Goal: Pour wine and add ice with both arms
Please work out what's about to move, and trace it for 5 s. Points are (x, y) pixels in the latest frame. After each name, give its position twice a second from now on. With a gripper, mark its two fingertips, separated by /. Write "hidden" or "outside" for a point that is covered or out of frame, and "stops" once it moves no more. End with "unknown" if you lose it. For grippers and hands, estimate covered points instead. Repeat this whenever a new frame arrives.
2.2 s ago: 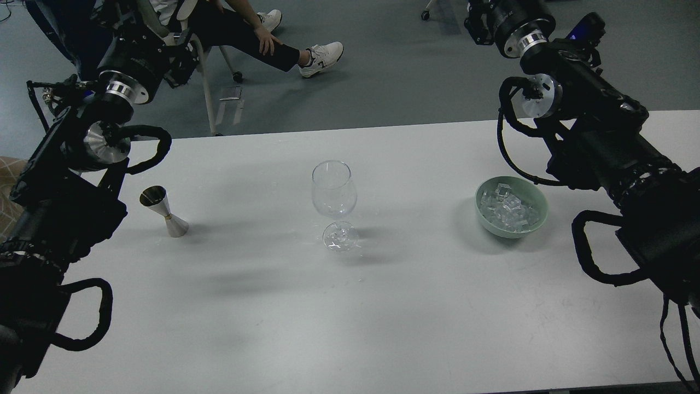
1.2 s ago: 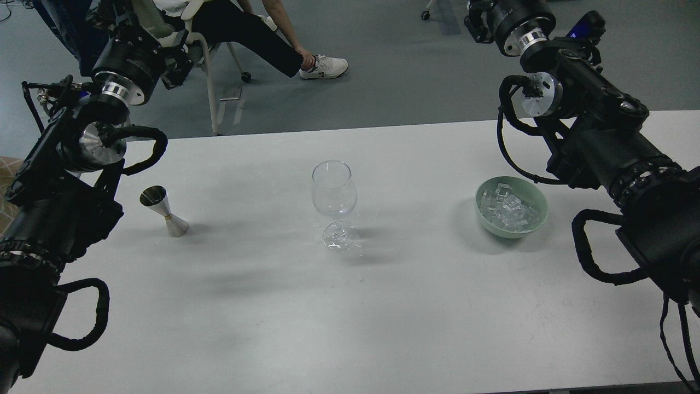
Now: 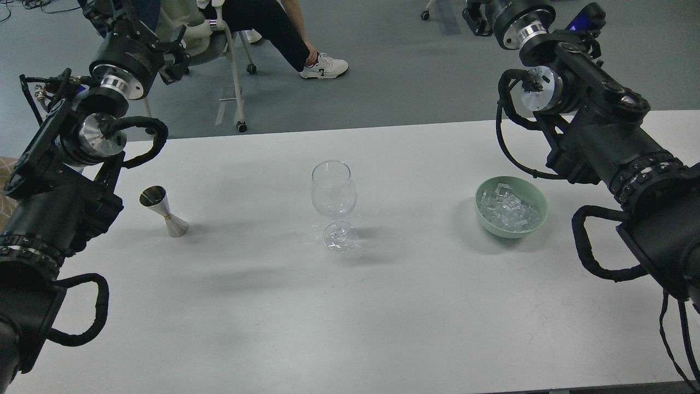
robot's left gripper: outside/(180, 24) outside/(174, 7) (76, 16)/(144, 49) (86, 173)/(148, 187) (105, 225)/(161, 234) (131, 239)/(172, 244) (137, 221)/(177, 226) (144, 211)/(177, 216) (147, 203)/(175, 207) (151, 197)/(171, 199) (153, 190)/(165, 191)
robot's right gripper: outside outside outside outside outside/(492, 4) outside/(492, 6) outside/(503, 11) outside/(509, 14) outside/(510, 14) outside/(510, 16) outside/(515, 19)

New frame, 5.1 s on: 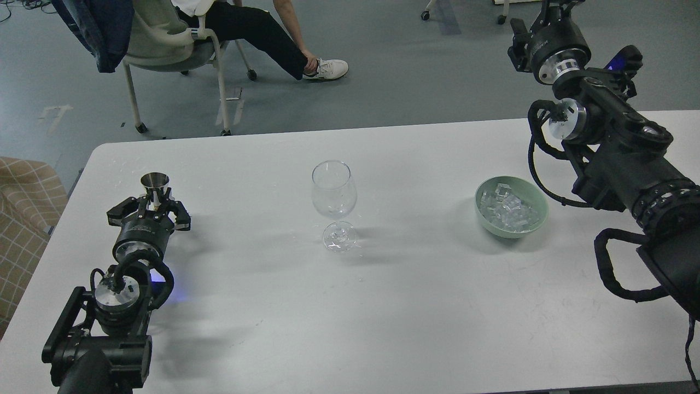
steel jigger: (157, 198) (146, 153) (169, 100) (234, 97) (276, 111) (282, 125) (280, 135) (278, 142) (283, 145) (290, 149) (296, 153)
robot's left gripper: (154, 189)/(165, 190) (142, 148)/(148, 149) (158, 86)/(165, 88) (240, 86)/(246, 89) (279, 98)/(285, 103) (282, 108)/(288, 113) (284, 120)/(289, 125) (279, 127)/(284, 132) (283, 127)/(287, 132) (293, 132)/(296, 137) (292, 137)/(295, 142)

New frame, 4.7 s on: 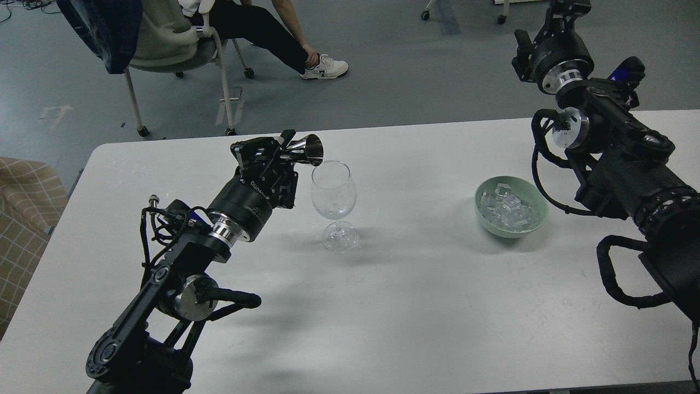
steel jigger: (292, 151) (300, 155) (295, 153) (301, 151) (298, 137) (303, 139) (304, 140) (254, 130) (187, 148) (185, 163) (187, 163)
robot's left gripper: (292, 133)/(296, 138) (300, 137)/(303, 142) (296, 134)/(298, 139) (303, 130)/(304, 135) (298, 117)/(299, 122) (310, 117)/(309, 121) (311, 118)/(310, 122) (264, 90)/(267, 96) (183, 137)/(189, 139) (192, 156)/(197, 157) (186, 153)/(192, 153)

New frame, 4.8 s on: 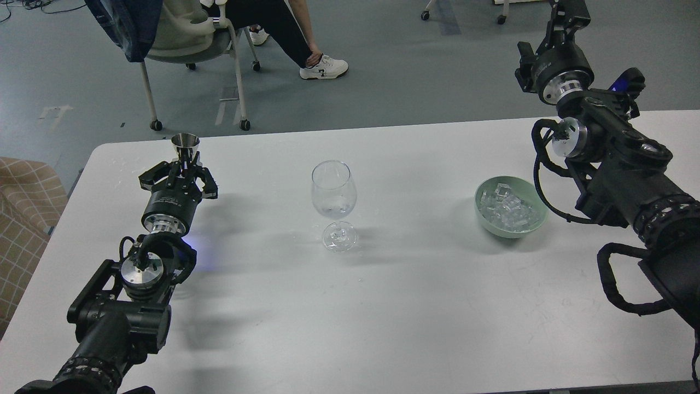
steel jigger: (186, 160) (189, 169) (192, 178) (196, 183) stops
robot's left gripper: (191, 153)/(197, 154) (183, 164)/(198, 166) (182, 164)/(202, 167) (181, 161)/(204, 165) (177, 158)/(208, 163) (176, 139)/(208, 145) (131, 87)/(184, 102) (126, 63)/(179, 92) (101, 44)/(155, 78) (64, 54)/(123, 80) (78, 57)/(135, 82)
robot's right gripper: outside/(522, 43) outside/(522, 44) (550, 4)/(523, 49) outside/(523, 45) outside/(523, 45) outside/(522, 42) outside/(522, 28) outside/(518, 34) (508, 30)/(544, 37) (502, 138)/(536, 128) (512, 190)/(542, 173)

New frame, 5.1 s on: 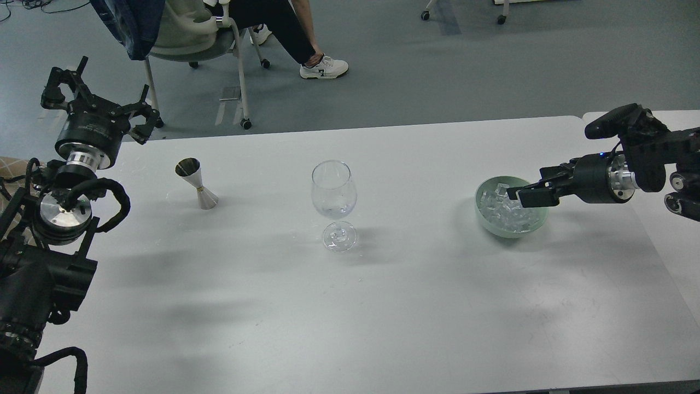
robot's left gripper: (85, 60)/(141, 85) (87, 70)/(143, 95) (92, 72)/(147, 96) (95, 72)/(150, 96) (99, 73)/(154, 96) (98, 77)/(152, 100) (99, 78)/(154, 101) (100, 81)/(154, 104) (95, 79)/(149, 102) (98, 85)/(152, 108) (101, 94)/(154, 116)
robot's right gripper: (512, 196)/(542, 178) (501, 202)/(528, 182) (493, 209)/(519, 189) (499, 221)/(525, 202) (499, 216)/(521, 199) (493, 217)/(512, 202) (497, 219)/(510, 208) (497, 210)/(511, 200) (512, 164)/(528, 156) (512, 195)/(527, 187) (510, 203)/(529, 192)

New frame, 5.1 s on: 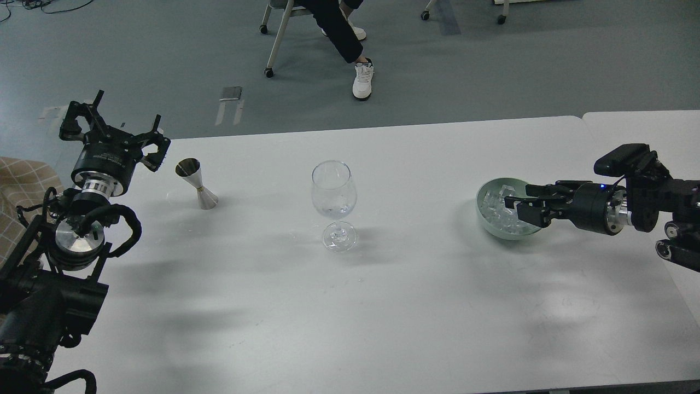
clear ice cube: (507, 201) (507, 201) (505, 200) (503, 199) (486, 155) (405, 122) (322, 145) (323, 153) (335, 206) stops
robot's left gripper: (101, 94)/(154, 116) (101, 94)/(154, 116) (98, 94)/(152, 116) (98, 94)/(151, 116) (94, 93)/(148, 115) (84, 91)/(139, 113) (69, 88)/(126, 109) (67, 89)/(125, 109) (65, 88)/(122, 109) (70, 85)/(128, 106) (92, 84)/(147, 108)
robot's right gripper: (508, 205)/(528, 194) (503, 209)/(520, 200) (500, 211)/(511, 204) (500, 210)/(508, 205) (496, 171)/(505, 165) (396, 132)/(405, 124) (317, 155)/(326, 146) (318, 160)/(328, 149) (312, 159)/(337, 132) outside outside

